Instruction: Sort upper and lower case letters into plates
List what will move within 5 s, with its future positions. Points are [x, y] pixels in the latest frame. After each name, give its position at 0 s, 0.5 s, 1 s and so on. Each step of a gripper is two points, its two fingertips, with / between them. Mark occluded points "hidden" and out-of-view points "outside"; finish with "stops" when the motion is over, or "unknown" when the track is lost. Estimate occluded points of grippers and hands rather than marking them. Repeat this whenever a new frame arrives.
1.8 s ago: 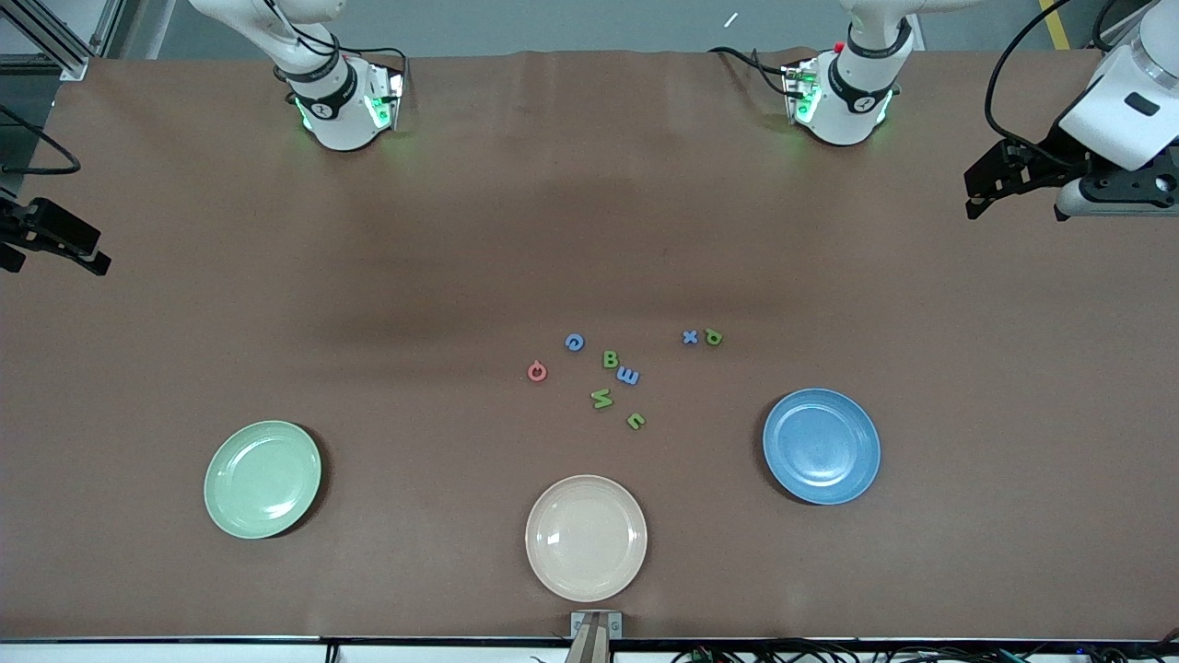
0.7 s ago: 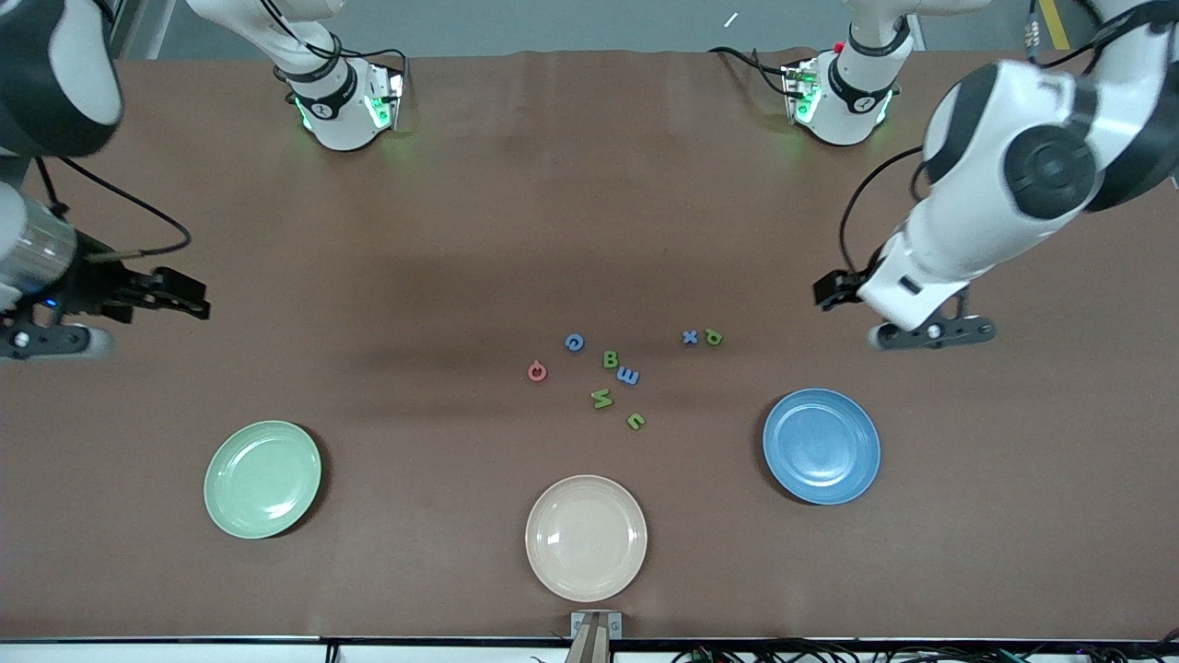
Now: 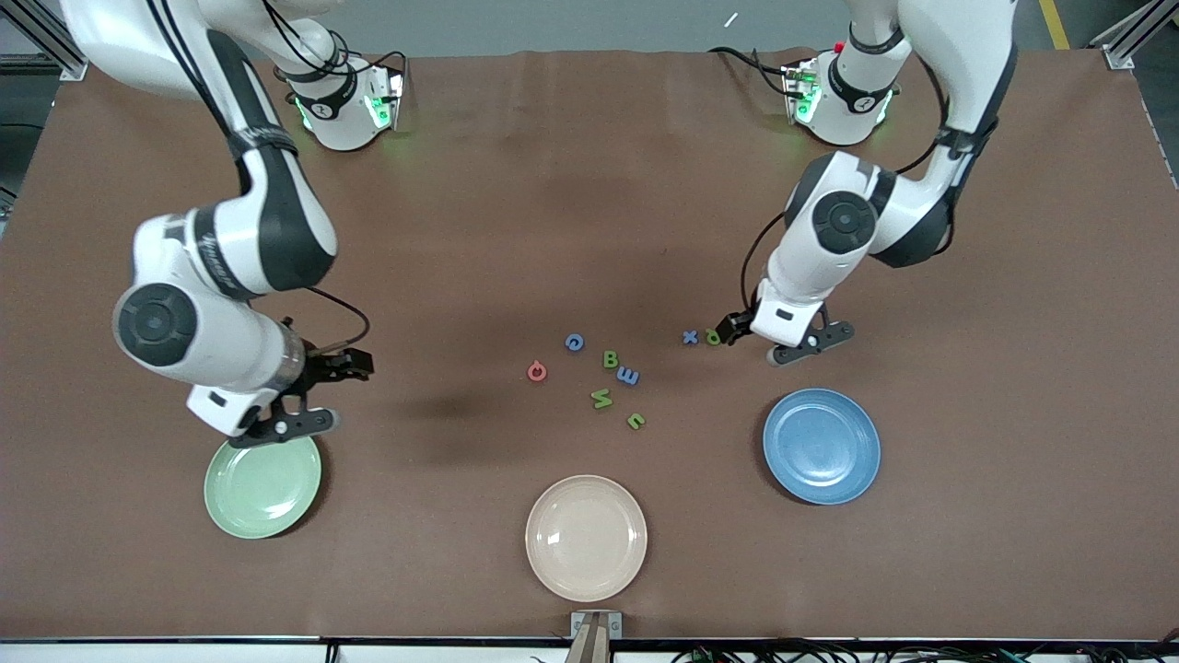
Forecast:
green letter p: [713, 337] hidden hidden hidden hidden hidden hidden hidden [831, 420] stops
robot's left gripper: [727, 342]/[772, 324] [713, 346]/[743, 327] [702, 347]/[730, 328] [701, 348]/[726, 331] [704, 345]/[722, 333] [716, 364]/[728, 355] [802, 422]/[815, 413] [796, 435]/[829, 416] [685, 367]/[729, 348] [665, 343]/[696, 335] [670, 340]/[696, 334]
robot's right gripper: [306, 388]/[364, 375] [410, 387]/[463, 390] [487, 370]/[532, 388] [510, 368]/[550, 390] [520, 362]/[553, 379] [530, 367]/[545, 375] [524, 373]/[540, 381] [417, 422]/[435, 427] [305, 451]/[324, 450] [248, 482]/[275, 473] [269, 478]/[313, 461]

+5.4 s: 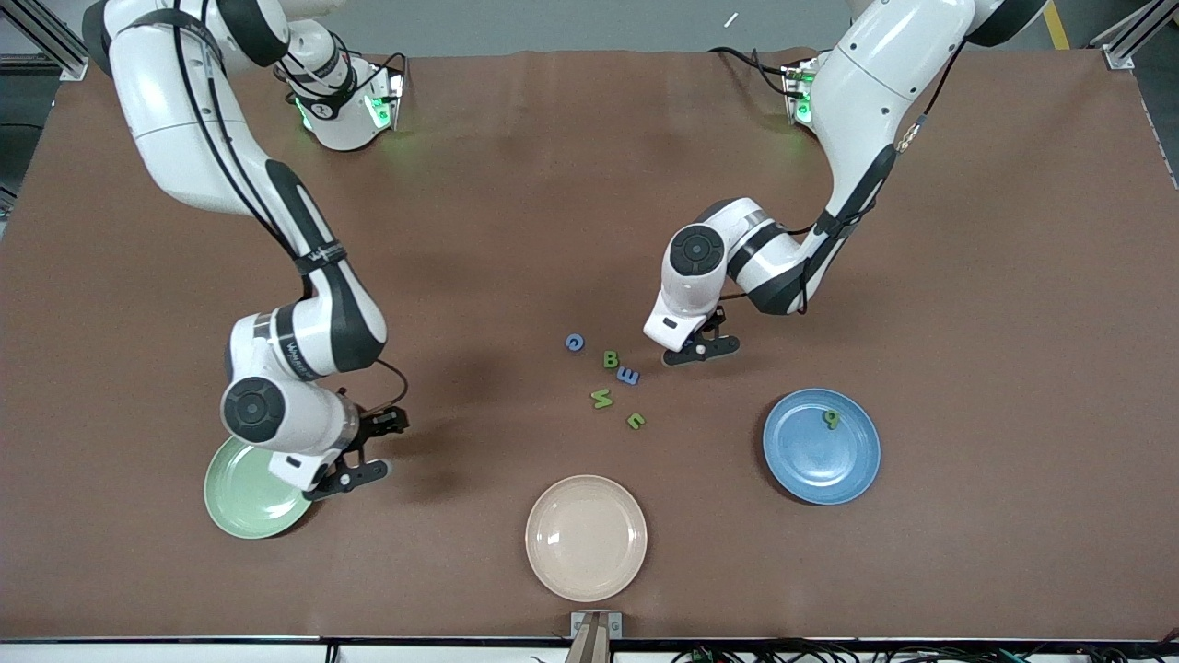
robot's left gripper: [676, 340]/[690, 336] [698, 373]/[711, 368] [800, 427]/[814, 422] [829, 438]/[855, 432] [723, 422]/[768, 408] [643, 381]/[669, 369] [636, 375]/[660, 360] [628, 367]/[649, 351] [624, 377]/[646, 361] [619, 393]/[640, 378] [611, 402]/[633, 387]
robot's right gripper: [357, 440]/[397, 427] [471, 377]/[510, 386] [540, 336]/[574, 355] [555, 331]/[588, 351] [559, 335]/[582, 349] [563, 339]/[577, 348] [465, 392]/[482, 397] [315, 441]/[335, 440] [225, 487]/[248, 480] [220, 494]/[277, 475] [311, 452]/[365, 438]

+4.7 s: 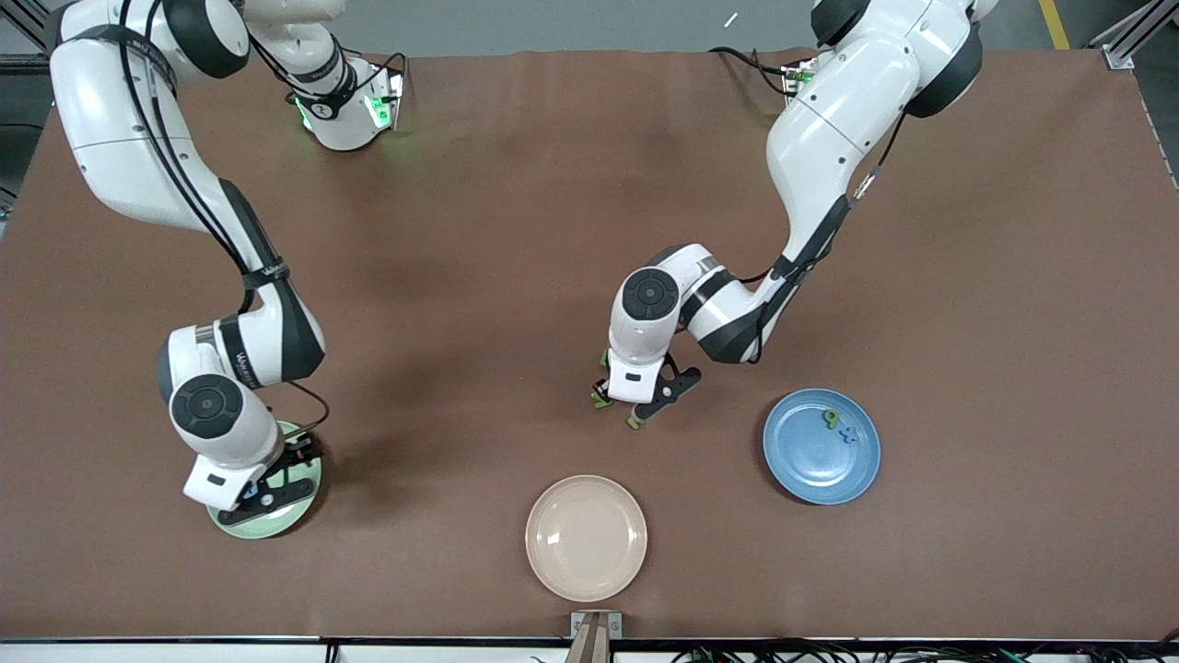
green letter u: [636, 422] hidden hidden hidden hidden hidden hidden hidden hidden [803, 438] [803, 438]
robot's left gripper: [615, 397]/[636, 382] [611, 406]/[634, 394] [622, 421]/[647, 411] [626, 430]/[649, 421] [633, 429]/[645, 425] [659, 439]/[671, 434] [771, 440]/[785, 435] [799, 438]/[816, 431] [762, 439]/[808, 417] [682, 422]/[722, 393] [666, 419]/[702, 387]
robot's right gripper: [250, 481]/[305, 461] [344, 436]/[398, 428] [410, 406]/[462, 410] [420, 402]/[472, 408] [438, 400]/[487, 413] [466, 390]/[511, 412] [515, 379]/[556, 404] [559, 386]/[597, 415] [578, 386]/[611, 415] [585, 383]/[617, 410] [589, 386]/[615, 409]

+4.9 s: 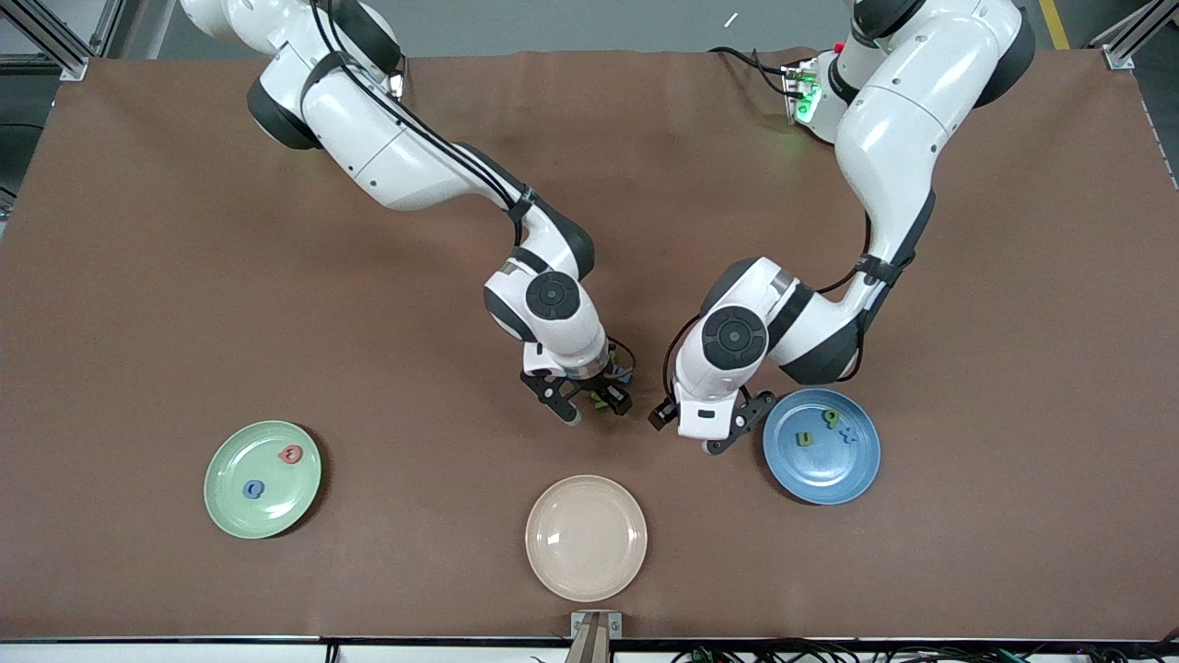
green letter N: [601, 398] [599, 401] [591, 408] [573, 420] hidden hidden [258, 479] [265, 477] hidden [271, 475] [271, 475]
robot's left gripper: [664, 418]/[700, 387] [666, 420]/[702, 388] [666, 420]/[702, 388] [666, 420]/[702, 388] [638, 402]/[671, 372] [606, 390]/[628, 360] [609, 388]/[629, 360] [618, 381]/[636, 354] [621, 375]/[630, 361] [675, 422]/[683, 410] [785, 448]/[795, 437]
robot's right gripper: [588, 385]/[616, 409] [595, 392]/[612, 406] [595, 398]/[608, 409] [547, 414]/[562, 425] [433, 427]/[450, 435] [315, 437]/[334, 438] [246, 472]/[264, 467] [241, 479]/[282, 466] [328, 440]/[369, 435] [406, 402]/[449, 402] [525, 361]/[568, 367]

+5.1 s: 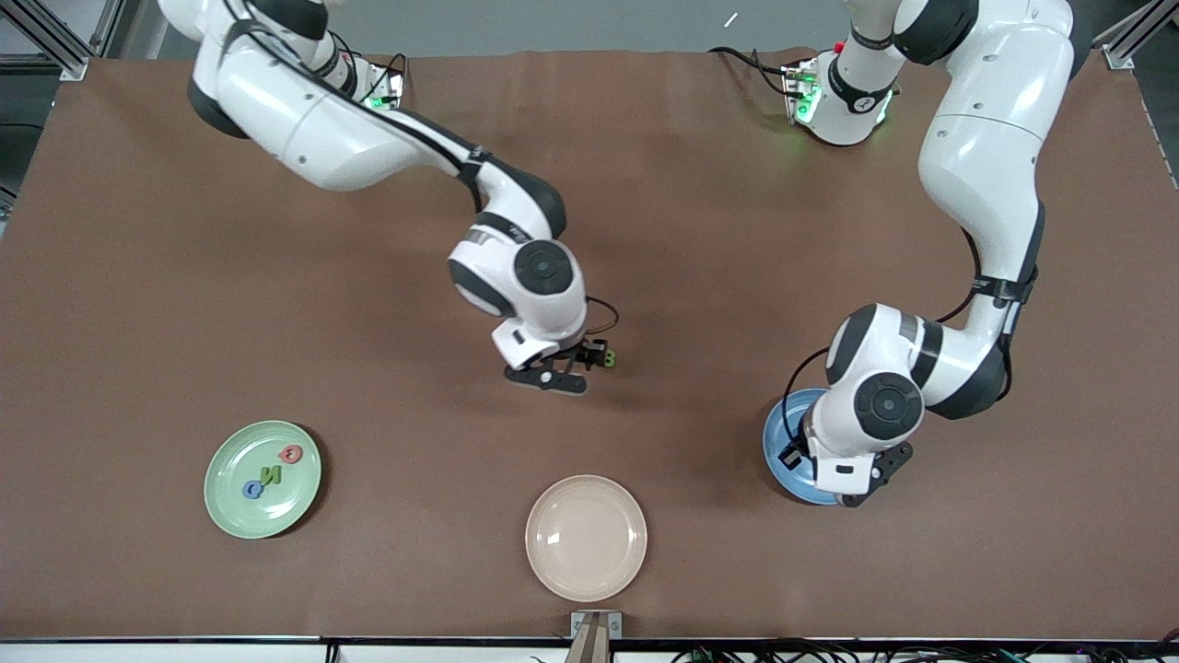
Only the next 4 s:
green letter B: [608, 359] hidden hidden hidden hidden hidden hidden hidden [256, 470]
robot's left gripper: [797, 447]/[808, 437] [812, 443]/[839, 421] [847, 431]/[901, 397] [903, 382]/[969, 350] [914, 363]/[985, 337] [934, 324]/[1011, 303] [1023, 261]/[1106, 253] [1039, 239]/[1121, 232] [982, 234]/[1061, 233]
robot's right gripper: [544, 357]/[586, 365] [579, 356]/[618, 367] [590, 356]/[619, 365] [596, 363]/[609, 367] [513, 406]/[527, 410] [358, 444]/[375, 444] [255, 464]/[271, 460] [227, 477]/[251, 469] [202, 496]/[256, 472]

